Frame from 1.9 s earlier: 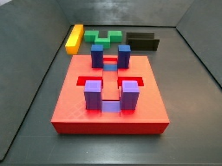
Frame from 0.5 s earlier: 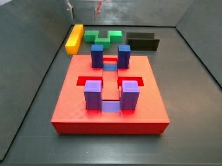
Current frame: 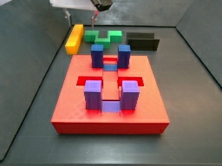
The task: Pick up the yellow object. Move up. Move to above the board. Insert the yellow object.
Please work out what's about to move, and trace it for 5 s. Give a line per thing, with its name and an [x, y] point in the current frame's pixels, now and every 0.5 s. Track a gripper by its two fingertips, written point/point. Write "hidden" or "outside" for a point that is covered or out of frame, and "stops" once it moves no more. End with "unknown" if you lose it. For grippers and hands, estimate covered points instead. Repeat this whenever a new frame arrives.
yellow bar: [75, 38] [75, 38] [75, 38] [75, 38] [75, 38] [75, 38] [75, 38] [74, 38] [74, 38] [74, 35] [73, 28]
gripper: [92, 27]/[71, 25] [84, 32]/[64, 30] [84, 34]/[65, 32] [84, 36]/[64, 34] [84, 38]/[64, 36] [84, 38]/[64, 36] [83, 38]/[64, 36] [80, 37]/[68, 36] [79, 37]/[70, 36] stops

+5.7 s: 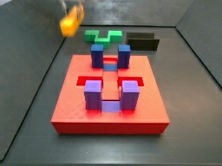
yellow bar: [73, 19] hidden hidden hidden hidden hidden [134, 5] [136, 40] [124, 47] [116, 52] [114, 54]
gripper: [76, 14]/[67, 13] outside outside outside outside outside outside [144, 39]/[126, 38] [128, 42]/[111, 41] [124, 50]/[107, 49] [122, 49]/[104, 48]

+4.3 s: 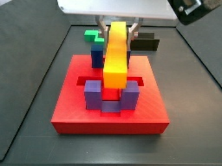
yellow bar: [117, 51] [113, 52] [114, 56] [115, 60] [115, 63] [115, 62] [114, 66] [113, 70] [114, 72] [112, 76] [112, 78]
gripper: [125, 47]/[108, 46] [122, 48]/[105, 47] [120, 52]/[103, 51] [124, 55]/[107, 54] [123, 58]/[106, 58] [123, 57]/[106, 57] [120, 59]/[103, 59] [120, 65]/[103, 65] [122, 66]/[106, 65] [120, 74]/[104, 72] [119, 76]/[104, 74]

